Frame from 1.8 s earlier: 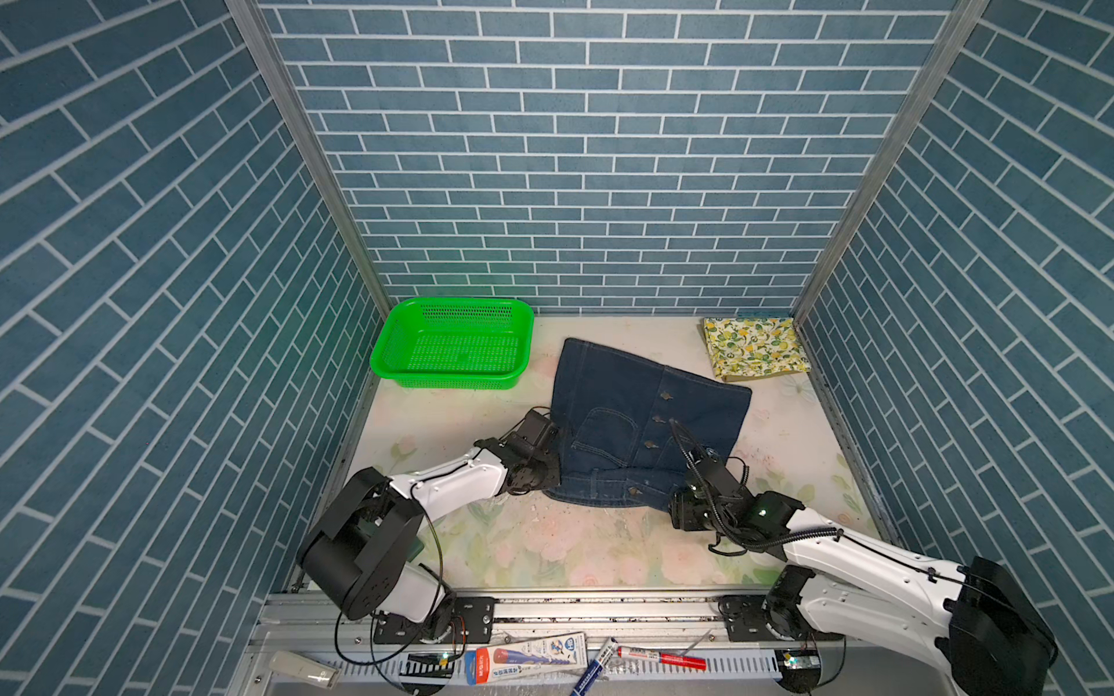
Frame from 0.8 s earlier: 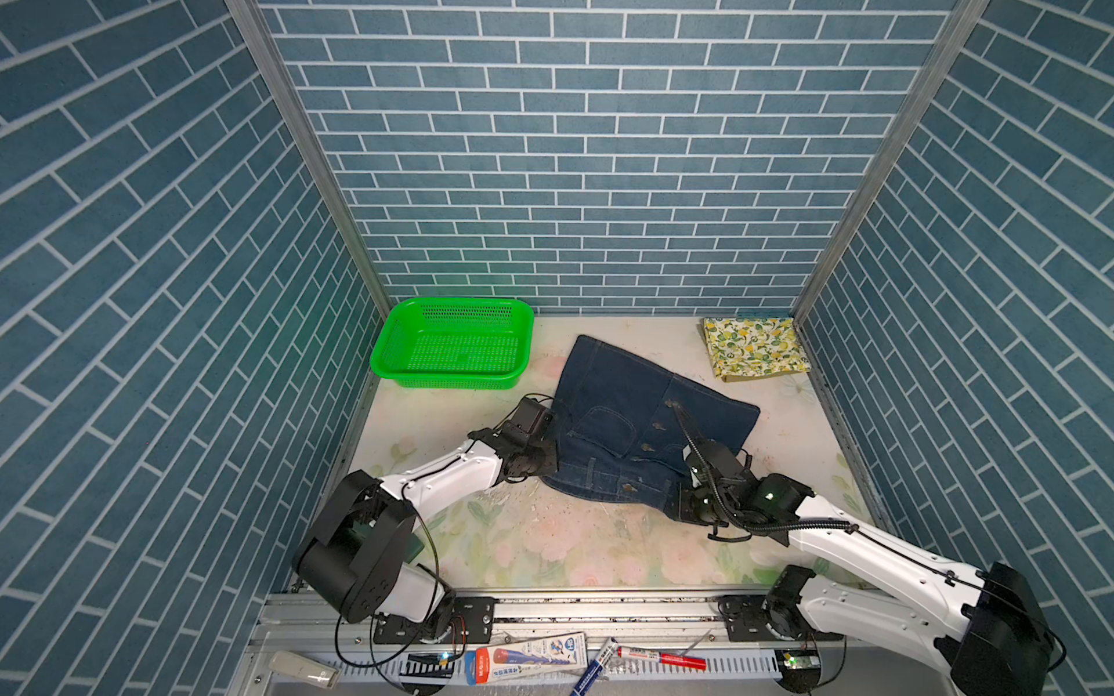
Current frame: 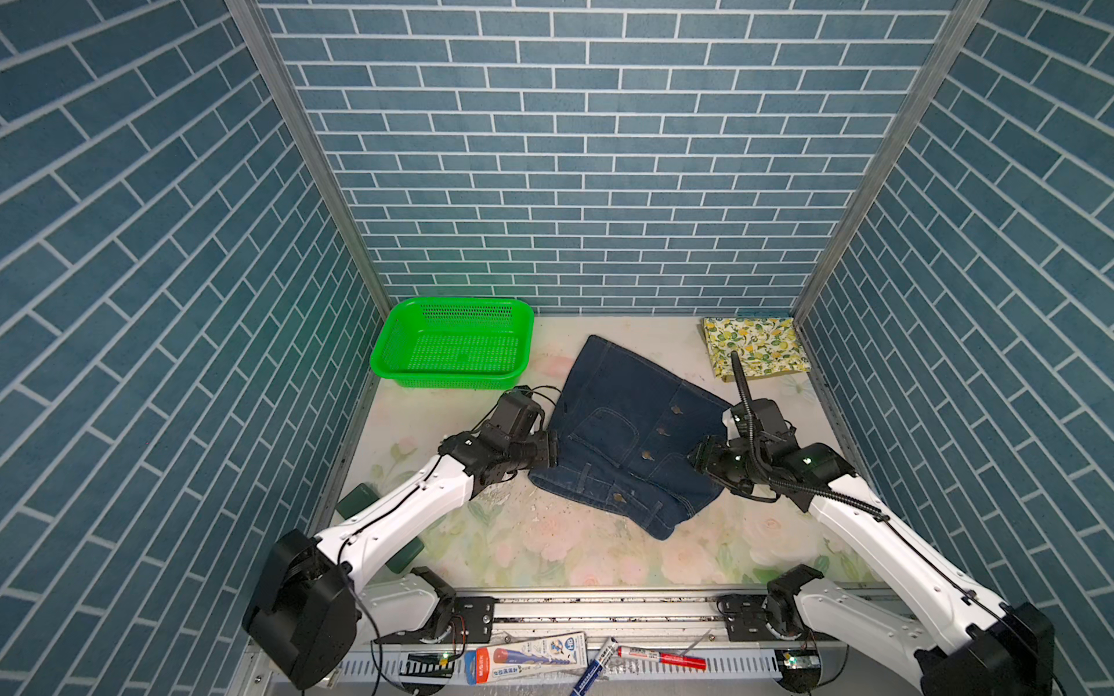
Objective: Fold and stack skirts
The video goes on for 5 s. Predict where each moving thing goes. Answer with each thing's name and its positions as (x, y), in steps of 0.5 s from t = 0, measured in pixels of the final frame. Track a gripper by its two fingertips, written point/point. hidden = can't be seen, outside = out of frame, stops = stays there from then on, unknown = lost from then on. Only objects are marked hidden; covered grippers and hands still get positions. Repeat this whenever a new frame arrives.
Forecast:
robot's left gripper: (532, 448)/(561, 447) (582, 510)/(611, 525) (637, 518)/(666, 545) (648, 525)/(662, 538) (650, 509)/(650, 510) (621, 507)/(636, 525) (634, 529)/(657, 557) (649, 524)/(667, 540) (646, 512)/(647, 513) (628, 521)/(641, 548) (624, 526)/(646, 552)
robot's right gripper: (685, 458)/(707, 470) (697, 438)/(718, 451) (705, 428)/(725, 442) (715, 429)/(734, 445) (713, 440)/(731, 455) (722, 436)/(740, 452) (724, 433)/(742, 449) (729, 429)/(745, 447) stops

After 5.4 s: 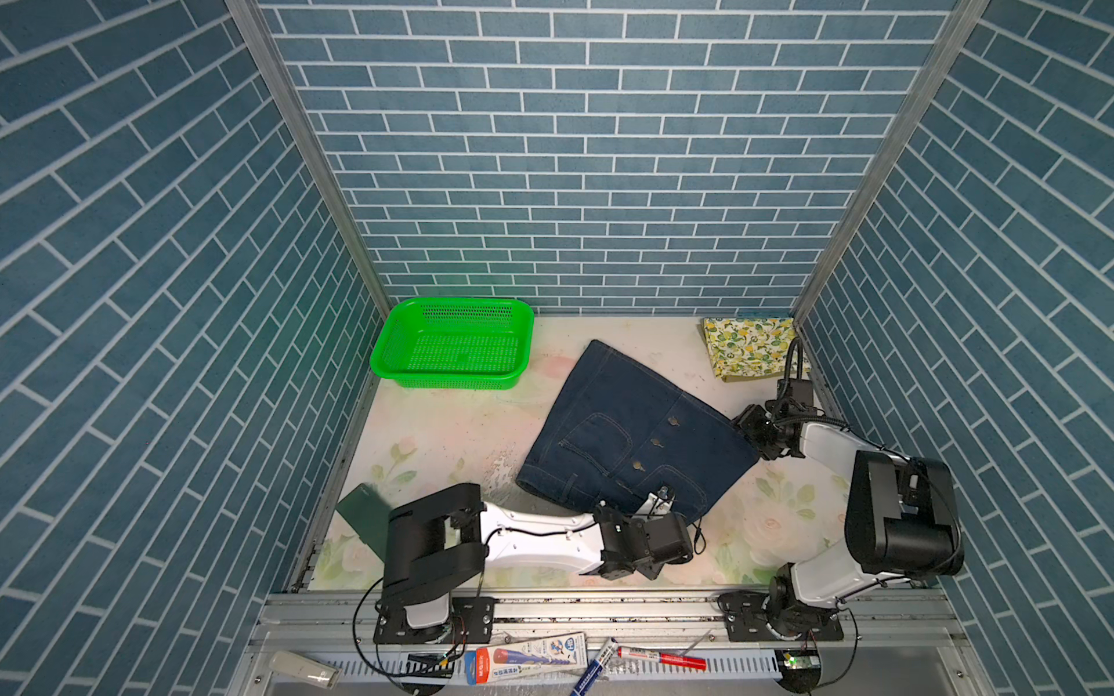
dark blue denim skirt: (634, 442) (634, 442) (634, 448) (634, 454) (634, 454) (632, 453) (630, 451) (622, 447) (611, 442) (609, 452) (609, 452)
robot's left gripper: (635, 530)/(660, 548) (637, 531)/(662, 545) (638, 527)/(640, 528) (603, 526)/(618, 556) (595, 537)/(626, 558) (622, 548)/(655, 570) (618, 538)/(619, 539) (593, 533)/(595, 535) (557, 513)/(563, 519) (542, 496)/(570, 518) (537, 531)/(569, 542)
robot's right gripper: (732, 422)/(749, 440) (733, 420)/(750, 438) (732, 421)/(749, 439) (732, 424)/(749, 442) (733, 424)/(751, 442) (733, 423)/(751, 441) (703, 419)/(724, 432) (677, 426)/(701, 434) (689, 408)/(711, 417) (704, 414)/(727, 424) (712, 460)/(738, 469)

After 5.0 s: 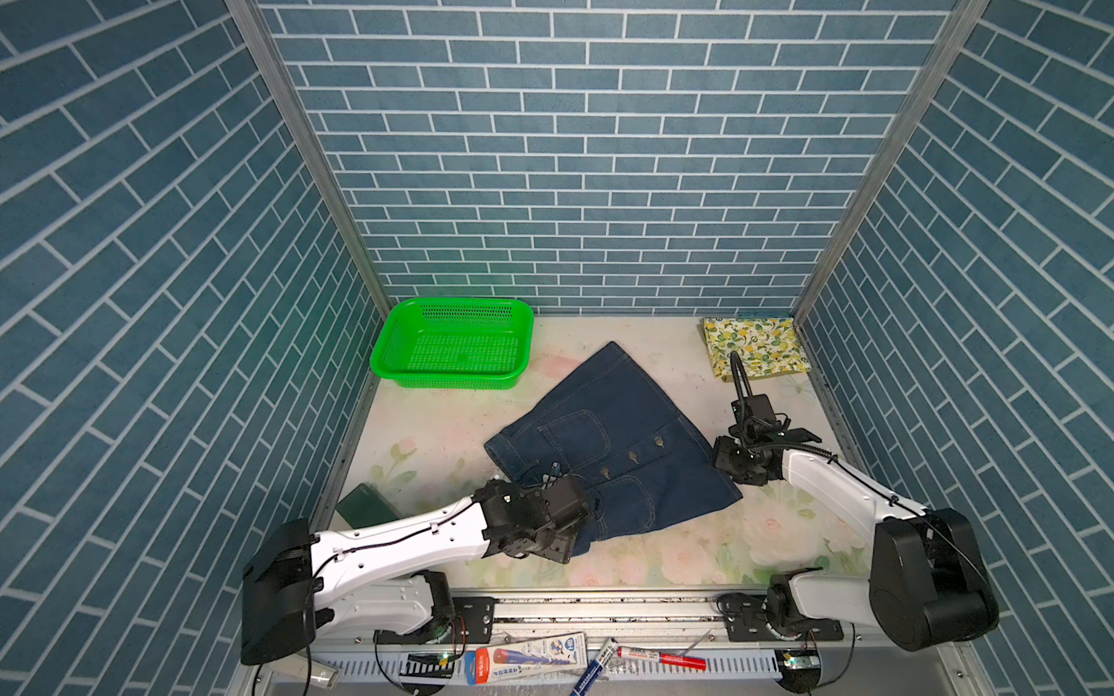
dark blue denim skirt: (609, 452) (607, 452) (618, 444) (618, 444) (621, 442) (625, 440) (628, 438) (628, 437) (628, 437) (628, 437) (642, 445)
robot's left gripper: (537, 531)/(569, 542) (540, 520)/(572, 523) (552, 547)/(578, 538) (579, 540)/(599, 526) (592, 528)/(593, 528) (544, 526)/(570, 520) (535, 486)/(571, 488) (518, 445)/(551, 454) (521, 451)/(543, 459) (535, 467)/(535, 467) (572, 503)/(572, 503)
robot's right gripper: (712, 460)/(738, 469) (724, 479)/(724, 480) (742, 442)/(742, 443) (742, 445)/(743, 445) (748, 441)/(748, 442) (742, 438)/(744, 439) (745, 414)/(772, 431) (725, 453)/(752, 470) (711, 468)/(734, 484) (729, 463)/(732, 465) (738, 431)/(742, 433)

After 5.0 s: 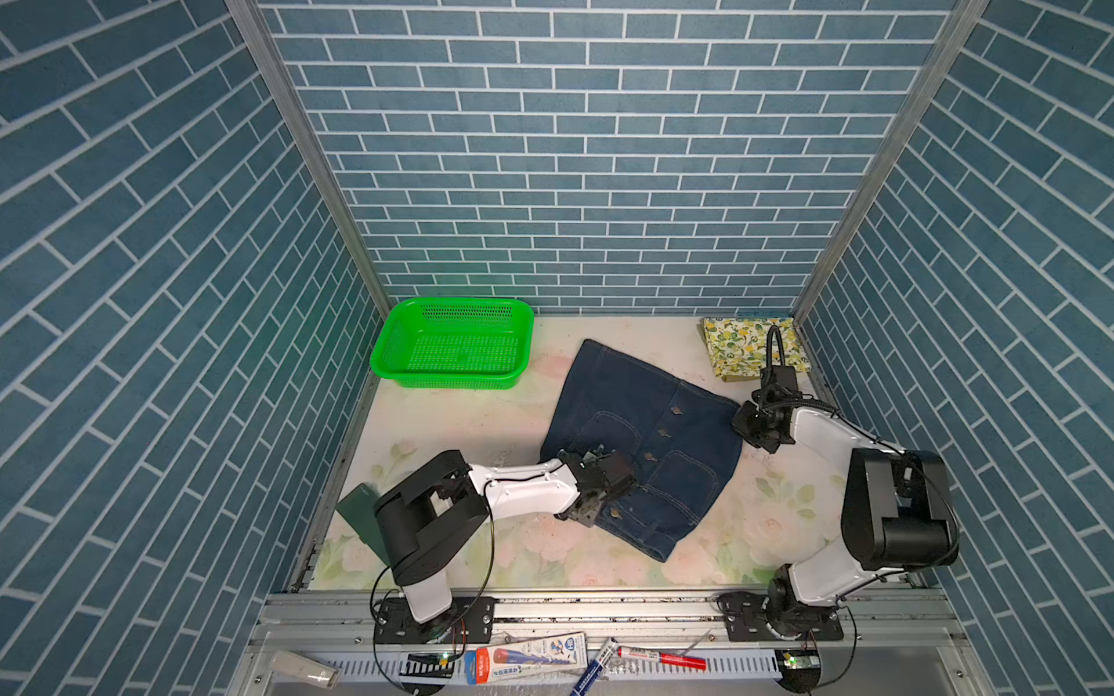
dark blue denim skirt: (642, 445) (646, 453) (650, 460) (642, 459) (621, 455) (610, 447) (610, 440) (624, 441) stops
robot's left gripper: (572, 503)/(572, 503) (577, 498)/(606, 512) (544, 469)/(573, 477) (556, 488)/(572, 491) (562, 491)/(564, 491) (556, 492)/(557, 492) (587, 481)/(588, 482) (589, 495)/(607, 498) (582, 426)/(607, 425) (586, 388)/(607, 379) (604, 373)/(607, 371)
robot's right gripper: (738, 431)/(742, 433) (731, 420)/(755, 434) (739, 430)/(759, 443) (745, 423)/(746, 423) (686, 378)/(686, 378) (596, 362)/(604, 364) (676, 368)/(704, 379) (706, 443)/(738, 456) (709, 462)/(731, 472) (718, 465)/(719, 465) (719, 460)/(720, 461)

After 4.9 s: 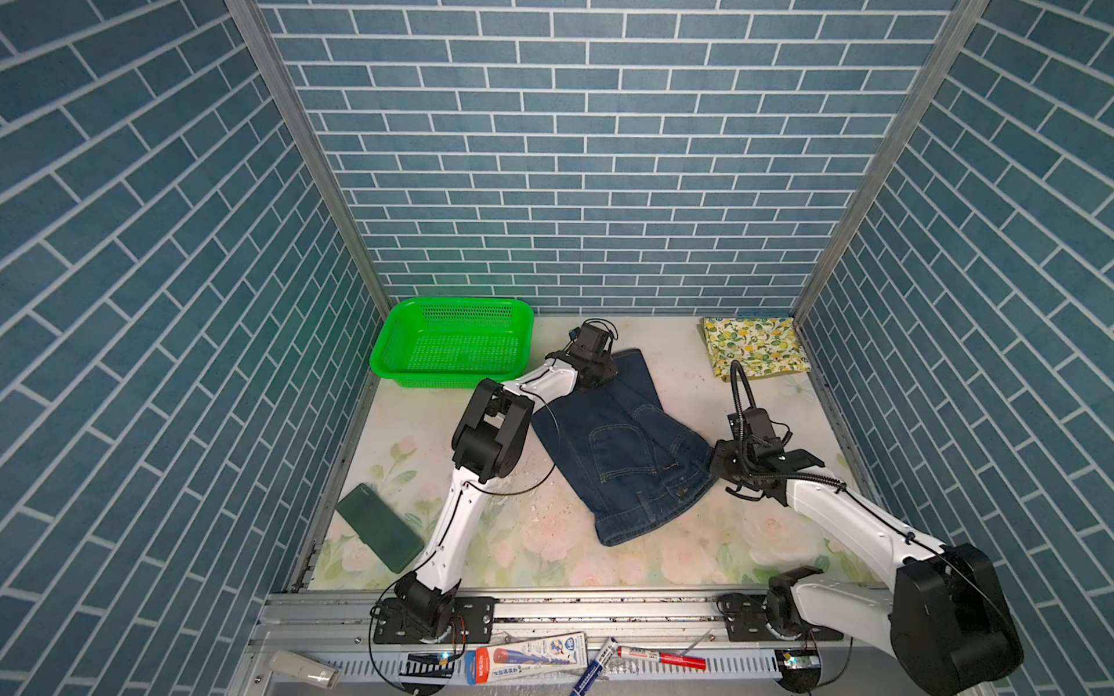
robot's left gripper: (602, 374)/(612, 368) (615, 342)/(615, 342) (609, 343)/(609, 343) (584, 351)/(584, 351) (569, 392)/(585, 384) (585, 375)/(602, 365) (593, 378)/(600, 373) (600, 363)/(601, 363) (592, 339)/(592, 339) (559, 393)/(560, 393) (552, 422)/(553, 421)
robot's right gripper: (717, 462)/(718, 462) (732, 442)/(732, 442) (748, 408)/(749, 408) (728, 420)/(728, 420) (713, 458)/(714, 457) (711, 461)/(712, 461) (708, 457)/(708, 457) (716, 456)/(716, 456) (729, 432)/(730, 432) (699, 469)/(714, 466) (696, 491)/(725, 494)

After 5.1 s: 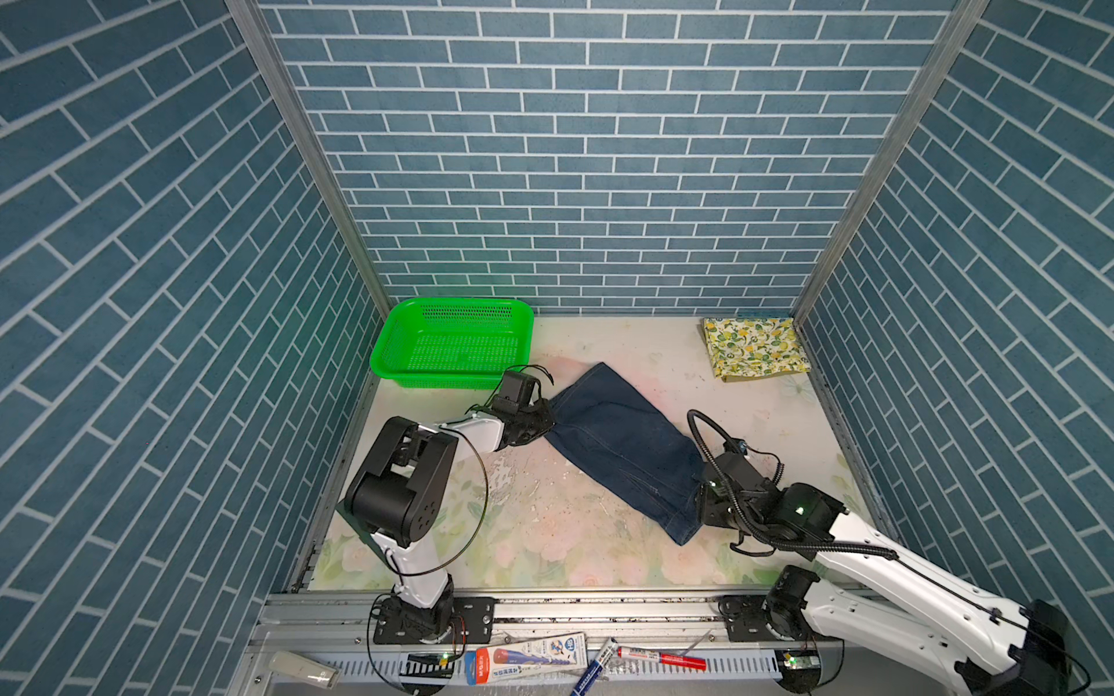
robot's left gripper: (552, 421)/(553, 421) (553, 419)/(553, 419) (552, 400)/(553, 400) (539, 404)/(540, 404) (533, 411)/(540, 407) (517, 411)/(550, 401) (532, 406)/(569, 409) (533, 406)/(568, 410) (538, 398)/(573, 401) (543, 412)/(577, 416) (563, 415)/(567, 415)
robot's right gripper: (695, 499)/(723, 503) (686, 501)/(696, 503) (701, 478)/(702, 479) (676, 497)/(677, 497) (672, 522)/(691, 524) (689, 507)/(725, 519) (691, 497)/(719, 522) (696, 498)/(704, 506) (714, 470)/(718, 472) (721, 436)/(725, 438) (719, 433)/(722, 434)

